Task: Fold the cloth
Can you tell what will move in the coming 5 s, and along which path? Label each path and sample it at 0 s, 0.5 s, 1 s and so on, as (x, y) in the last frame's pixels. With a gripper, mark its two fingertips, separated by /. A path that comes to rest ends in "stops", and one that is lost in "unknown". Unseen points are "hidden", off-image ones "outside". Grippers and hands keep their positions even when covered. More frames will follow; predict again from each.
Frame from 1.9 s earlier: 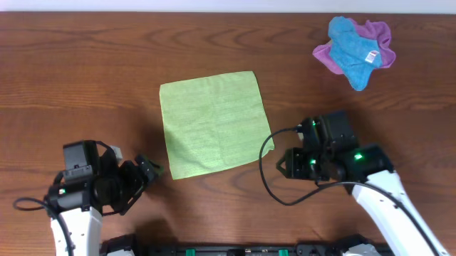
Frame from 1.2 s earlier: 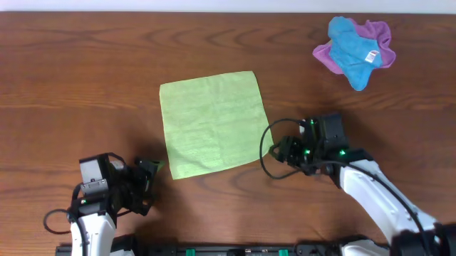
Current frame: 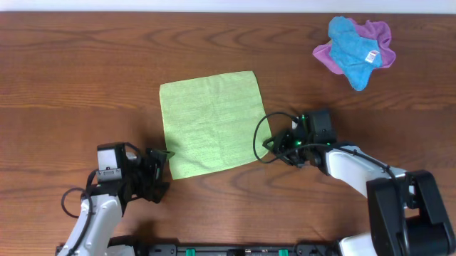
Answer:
green cloth: (214, 124) (214, 124) (214, 124) (215, 123) (215, 126) (216, 131) (221, 124) (220, 116) (219, 110) stops
robot's left gripper: (167, 180)/(173, 153) (172, 178)/(179, 152) (174, 171)/(181, 152) (184, 161)/(184, 160) (186, 163)/(186, 163) (178, 168)/(178, 168) (180, 144)/(180, 144) (174, 125)/(174, 125) (177, 99)/(178, 98) (182, 92)/(182, 91) (183, 94)/(184, 94)
robot's right gripper: (264, 145)/(271, 150) (267, 147)/(269, 149) (266, 146)/(268, 147) (266, 147)/(266, 147) (265, 159)/(265, 159) (268, 167)/(268, 167) (267, 160)/(267, 160) (266, 141)/(266, 141) (267, 113)/(267, 113) (268, 103)/(268, 103) (268, 102)/(268, 102)

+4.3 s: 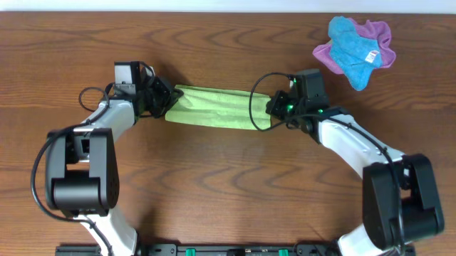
robot's left gripper: (181, 93)/(182, 93) (182, 93)/(182, 92) (183, 94)/(183, 93) (171, 90)/(182, 73) (167, 88)/(179, 68) (149, 86)/(165, 67) (177, 79)/(177, 79) (182, 96)/(182, 96) stops
robot's right gripper: (268, 104)/(268, 104) (267, 102)/(267, 102) (267, 103)/(267, 103) (261, 101)/(270, 105) (262, 100)/(271, 105) (263, 101)/(270, 105) (260, 109)/(268, 113) (258, 111)/(266, 117) (258, 117)/(270, 125) (257, 114)/(270, 121) (255, 115)/(267, 122)

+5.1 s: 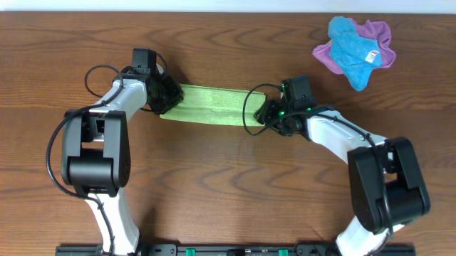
green cloth: (213, 105) (212, 103) (210, 102) (203, 102) (197, 103) (194, 102) (189, 102) (186, 103) (185, 101) (182, 102) (180, 102)
robot's left gripper: (182, 99)/(182, 99) (182, 99)/(182, 99) (182, 101)/(183, 100) (183, 101)/(183, 100) (185, 101)/(185, 100) (186, 101)/(186, 100) (176, 99)/(176, 99) (167, 90)/(167, 90) (151, 88)/(151, 88) (131, 91)/(131, 91) (121, 93)/(121, 92)
robot's right gripper: (255, 115)/(267, 122) (253, 115)/(255, 116) (248, 101)/(248, 101) (231, 89)/(231, 89) (212, 94)/(212, 94) (202, 85)/(202, 85) (196, 90)/(196, 90) (193, 91)/(193, 91) (190, 89)/(190, 89) (175, 90)/(175, 90) (171, 96)/(171, 96)

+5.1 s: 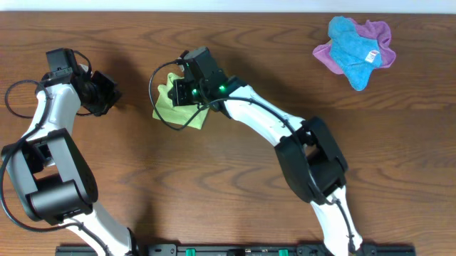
green cloth: (180, 102) (180, 103) (181, 102) (181, 102) (181, 102) (181, 102) (181, 102) (181, 102) (183, 102) (172, 93) (145, 71)
robot's left gripper: (121, 93)/(121, 92) (121, 93)/(121, 92) (116, 94)/(116, 93) (112, 95)/(115, 90) (105, 106)/(118, 80) (116, 116)/(130, 90) (147, 125)/(162, 102) (157, 126)/(169, 103) (164, 116)/(178, 94) (169, 107)/(170, 106) (160, 94)/(160, 93)
robot's right gripper: (168, 95)/(168, 95) (163, 101)/(163, 101) (150, 106)/(167, 104) (150, 104)/(177, 102) (215, 84)/(247, 77) (267, 113)/(302, 103) (300, 149)/(336, 151) stops

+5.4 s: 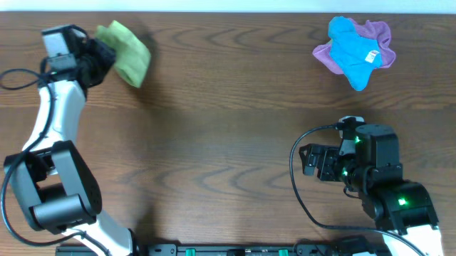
green cloth: (124, 54) (96, 46) (98, 49) (87, 64) (83, 70) stops
robot's left gripper: (110, 52)/(110, 51) (81, 42)/(81, 42) (91, 49)/(91, 49) (74, 69)/(74, 69) (70, 81)/(75, 70) (58, 100)/(69, 75) (73, 89)/(90, 63) (118, 70)/(141, 52) (139, 68)/(169, 63) (121, 83)/(158, 86) (116, 142)/(152, 144)

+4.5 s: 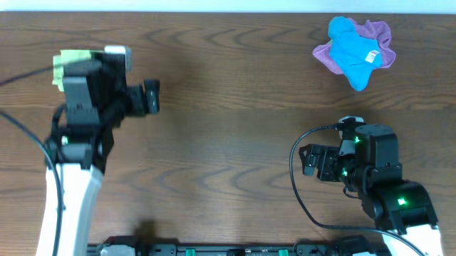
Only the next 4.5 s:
robot's left gripper: (121, 83)/(158, 86) (116, 142)/(152, 144) (122, 165)/(156, 169) (120, 162)/(155, 169) stops
robot's right gripper: (301, 150)/(336, 153) (301, 150)/(336, 153) (301, 150)/(336, 153) (301, 151)/(336, 153) (301, 151)/(336, 153) (313, 153)/(351, 154) (322, 167)/(359, 170) (325, 164)/(364, 166) stops

